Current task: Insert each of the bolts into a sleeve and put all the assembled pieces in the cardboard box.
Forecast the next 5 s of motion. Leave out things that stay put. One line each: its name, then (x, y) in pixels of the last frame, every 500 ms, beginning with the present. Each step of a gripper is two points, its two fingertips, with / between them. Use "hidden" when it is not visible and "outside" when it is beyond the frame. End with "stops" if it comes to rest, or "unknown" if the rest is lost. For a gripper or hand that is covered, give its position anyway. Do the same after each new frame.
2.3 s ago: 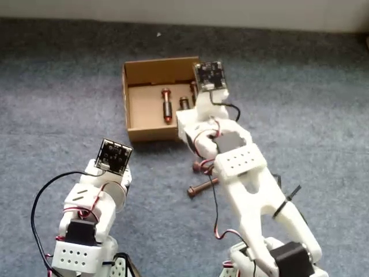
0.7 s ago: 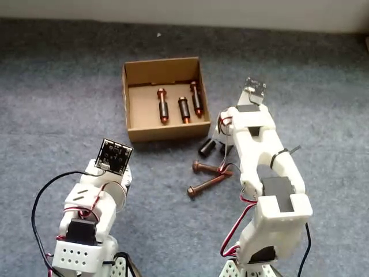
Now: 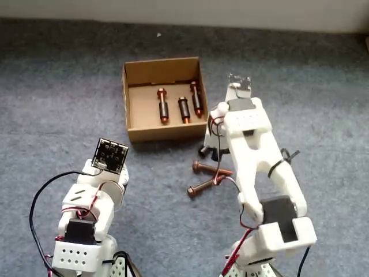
black sleeve: (217, 154) hidden (263, 134) (269, 135) (280, 136) (283, 136) stops
copper bolt: (205, 186) (205, 186) (205, 186) (205, 186) (205, 186) (204, 185) (204, 184) hidden hidden (176, 146) (143, 133)
left gripper: (115, 157)/(119, 158) (116, 157)/(120, 158) (127, 160)/(131, 161) (152, 163)/(159, 170) (180, 167)/(193, 182) (191, 170)/(203, 185) (194, 173)/(204, 185) (196, 175)/(202, 183) (188, 161)/(195, 167) (174, 143)/(182, 147) (137, 130)/(147, 131)
right gripper: (212, 152)/(223, 154) (217, 162)/(227, 164) (242, 146)/(252, 145) (263, 135)/(274, 131) (274, 136)/(285, 132) (277, 137)/(288, 132) stops

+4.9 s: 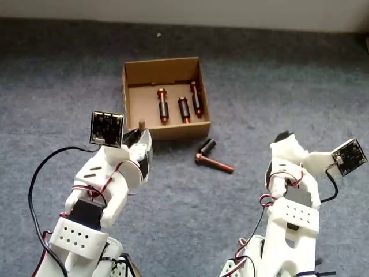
copper bolt: (142, 131) (148, 147) (155, 162) (155, 162) (155, 162) hidden hidden (159, 162) (160, 162) (167, 163) (174, 164)
left gripper: (138, 129)/(147, 129) (132, 137)/(147, 139) (126, 145)/(148, 149) (132, 147)/(145, 159) (141, 156)/(144, 176) (150, 157)/(152, 176) (160, 157)/(161, 176) (159, 154)/(161, 173) (146, 150)/(151, 168) (158, 155)/(163, 172) (172, 153)/(177, 171)

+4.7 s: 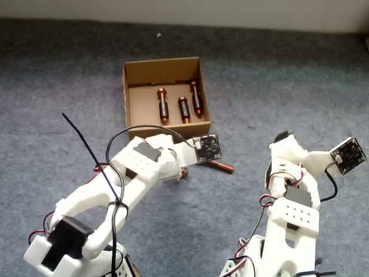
black sleeve: (283, 136) (281, 136) (281, 136) (281, 136) (281, 136) (281, 136) (266, 137) (243, 138) (216, 144) (188, 151) (170, 160)
copper bolt: (172, 164) (175, 163) (175, 163) hidden (176, 165) hidden hidden hidden hidden (143, 117) (147, 124)
left gripper: (167, 158)/(172, 175) (175, 151)/(180, 169) (177, 152)/(179, 170) (177, 154)/(178, 171) (179, 160)/(178, 168) (178, 154)/(179, 162) (163, 144)/(169, 150) (157, 125)/(165, 129) (148, 120)/(159, 123) (138, 115)/(152, 118) (141, 119)/(156, 123)
right gripper: (277, 137)/(287, 132) (276, 136)/(286, 132) (276, 136)/(286, 132) (276, 136)/(286, 132) (276, 136)/(286, 132) (275, 136)/(285, 132) (260, 136)/(270, 132) (237, 134)/(248, 131) (209, 142)/(221, 137) (180, 150)/(194, 144) (162, 160)/(175, 152)

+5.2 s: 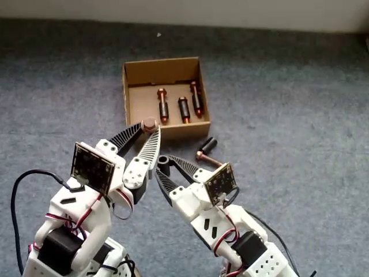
copper bolt with black sleeve: (163, 106) (163, 106) (163, 106) (163, 106) (163, 106) (163, 106) (163, 106) (163, 106) (163, 106) (161, 106) (152, 108)
copper bolt with black sleeve: (184, 112) (184, 112) (184, 112) (184, 112) (184, 112) (184, 112) (184, 112) (184, 112) hidden hidden (175, 115)
black sleeve: (164, 164) hidden hidden (165, 158) (172, 154) (198, 145) (202, 133) (197, 114) (187, 93) (183, 92) (182, 107)
copper bolt: (149, 128) (160, 137) (161, 139) (164, 151) (173, 151) (198, 142) (202, 130) (198, 110) (188, 90) (182, 89) (180, 104)
left gripper: (143, 122)/(159, 126) (153, 129)/(168, 133) (154, 131)/(170, 135) (150, 130)/(170, 136) (137, 125)/(165, 133) (119, 130)/(132, 132) (114, 135)/(118, 136) stops
right gripper: (156, 164)/(169, 156) (155, 164)/(168, 156) (158, 160)/(171, 151) (159, 158)/(171, 149) (166, 152)/(179, 144) (189, 141)/(204, 137) (193, 130)/(209, 127) (189, 113)/(204, 109) (179, 91)/(195, 88) (181, 91)/(199, 88) (204, 115)/(223, 114)

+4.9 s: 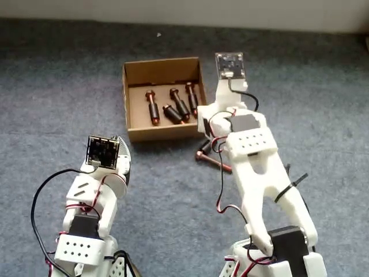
copper bolt with black sleeve: (153, 107) (147, 108) (142, 110) (137, 111) stops
black sleeve: (209, 145) hidden hidden hidden hidden (233, 129) (271, 122) (290, 123) stops
left gripper: (115, 135)/(119, 136) (115, 135)/(119, 136) (115, 135)/(119, 136) (115, 135)/(119, 136) (115, 135)/(119, 136) (122, 143)/(127, 145) (149, 149)/(159, 153) (178, 156)/(197, 163) (187, 160)/(210, 162) (190, 155)/(212, 158) (190, 160)/(212, 162)
right gripper: (205, 113)/(224, 111) (203, 124)/(220, 123) (201, 134)/(216, 135) (199, 145)/(213, 147) (207, 141)/(219, 143) (226, 127)/(238, 126) (264, 120)/(274, 121) (282, 120)/(291, 124) stops

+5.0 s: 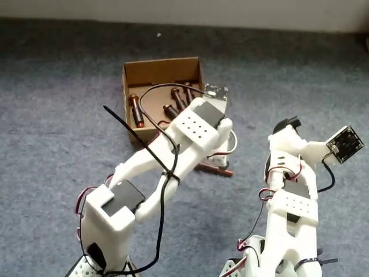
black sleeve: (292, 123) (292, 123) (292, 123) (292, 123) (292, 123) (292, 123) (292, 123) (292, 123) (287, 124) (258, 129) (229, 135)
copper bolt: (213, 169) (211, 165) (210, 161) (210, 160) (211, 159) (211, 159) (209, 160) (199, 164) (198, 164) hidden hidden
left gripper: (190, 160)/(212, 162) (189, 156)/(211, 158) (188, 152)/(210, 155) (189, 151)/(209, 154) (189, 150)/(209, 153) (190, 149)/(208, 152) (191, 150)/(206, 152) (196, 152)/(204, 154) (194, 149)/(202, 152) (179, 138)/(187, 139) (163, 126)/(173, 127)
right gripper: (284, 121)/(293, 125) (284, 121)/(293, 125) (284, 121)/(293, 125) (284, 121)/(293, 125) (284, 121)/(293, 125) (284, 121)/(293, 125) (284, 121)/(293, 125) (284, 120)/(293, 125) (279, 121)/(288, 125) (251, 128)/(261, 130) (223, 135)/(235, 135)

